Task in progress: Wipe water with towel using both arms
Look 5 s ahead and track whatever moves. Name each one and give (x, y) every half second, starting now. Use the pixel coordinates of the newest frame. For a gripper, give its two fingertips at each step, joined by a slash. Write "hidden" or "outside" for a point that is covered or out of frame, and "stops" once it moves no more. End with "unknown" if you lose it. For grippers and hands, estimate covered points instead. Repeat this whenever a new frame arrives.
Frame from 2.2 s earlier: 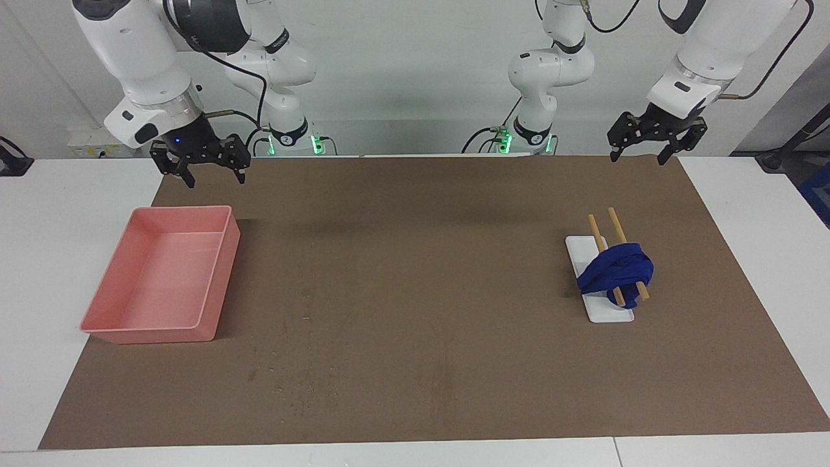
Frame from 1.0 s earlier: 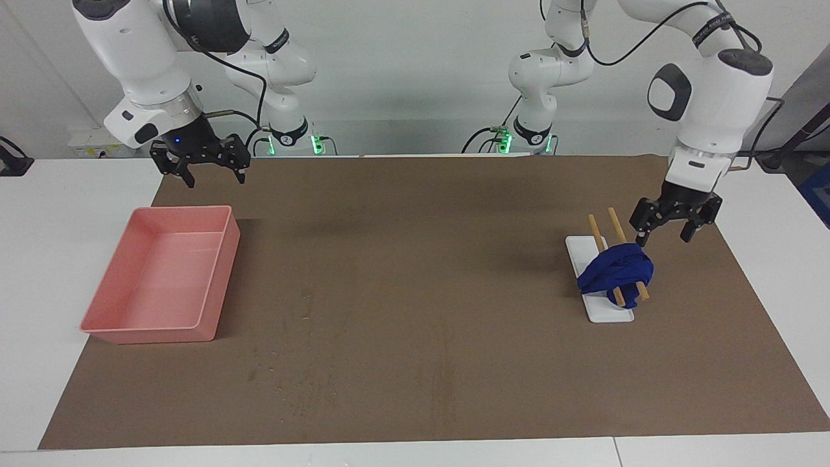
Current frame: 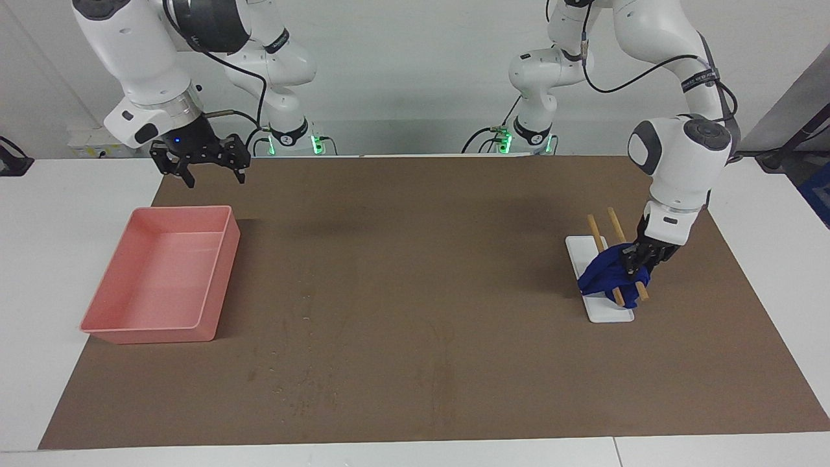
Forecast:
blue towel: (616, 274) (617, 273) (621, 268) (563, 253) (474, 258) (409, 239) (390, 230) (390, 228) (389, 225) (385, 217) (379, 208)
robot's left gripper: (631, 279)/(647, 275) (638, 275)/(646, 272) (638, 265)/(643, 262) (585, 239)/(587, 236) (497, 240)/(494, 235) (421, 221)/(418, 215) (411, 211)/(407, 205) (396, 205)/(392, 200) (396, 208)/(393, 203) (403, 210)/(390, 194) (431, 214)/(412, 186)
robot's right gripper: (194, 184)/(240, 180) (194, 184)/(240, 180) (194, 184)/(241, 180) (231, 176)/(270, 177) (308, 182)/(329, 192) (374, 203)/(372, 220) (374, 211)/(367, 232) (393, 209)/(391, 231) (394, 220)/(393, 231) (398, 220)/(399, 225) (384, 208)/(389, 211)

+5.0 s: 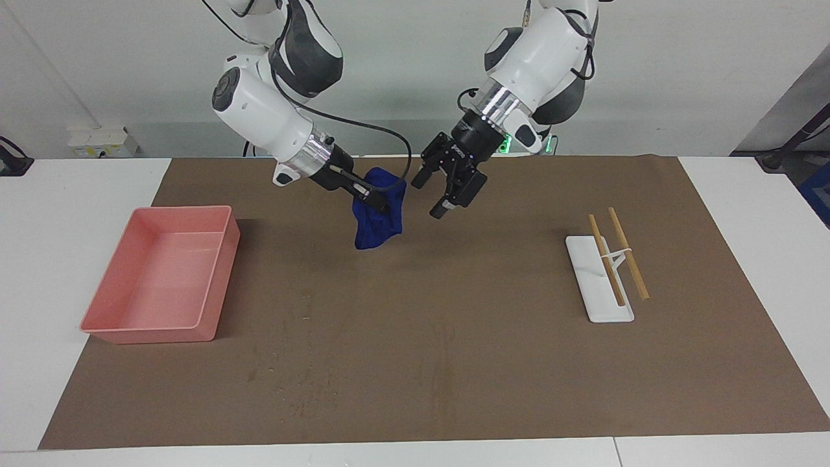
blue towel: (379, 208) (315, 209) (314, 226) (313, 243) (311, 260) (310, 276) (309, 293) (314, 317) (320, 344) (325, 359) (305, 332)
robot's left gripper: (436, 216)/(417, 188) (528, 239)/(520, 214) (561, 239)/(568, 219) (561, 239)/(568, 219) (566, 238)/(579, 220) (566, 238)/(579, 220) (566, 237)/(581, 219) (608, 221)/(632, 211) (630, 216)/(675, 213) (635, 204)/(685, 205) (635, 201)/(684, 202)
robot's right gripper: (382, 207)/(387, 211) (314, 209)/(321, 209) (312, 214)/(319, 214) (307, 219)/(313, 220) (301, 246)/(308, 246) (299, 270)/(305, 271) (304, 302)/(311, 303) (312, 331)/(320, 331) (316, 359)/(323, 359) (326, 376)/(334, 376) (301, 350)/(310, 349)

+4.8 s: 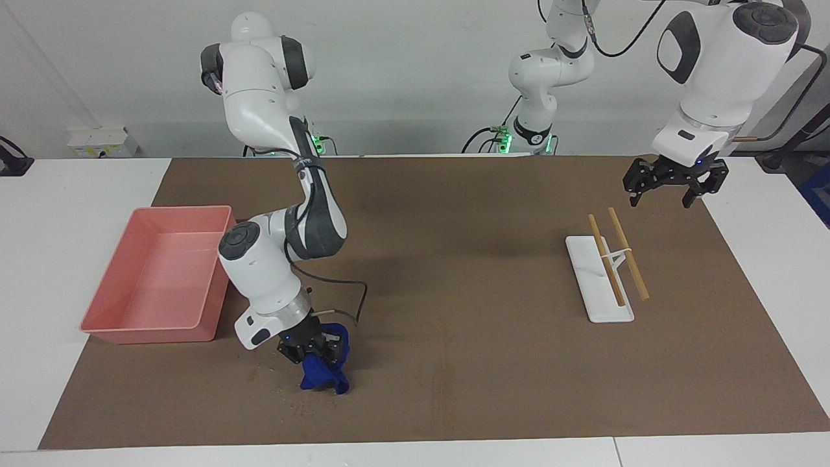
blue towel: (326, 358) (283, 305) (179, 261) (137, 244) (189, 270) stops
robot's left gripper: (637, 203)/(686, 204) (629, 192)/(677, 193) (634, 173)/(682, 176) (628, 174)/(675, 177) stops
robot's right gripper: (322, 369)/(330, 368) (281, 313)/(290, 312) (177, 259)/(188, 257) (131, 250)/(144, 247) (122, 233)/(165, 221) (123, 171)/(172, 157) (159, 163)/(208, 152) (186, 165)/(236, 155) (187, 168)/(236, 161) stops

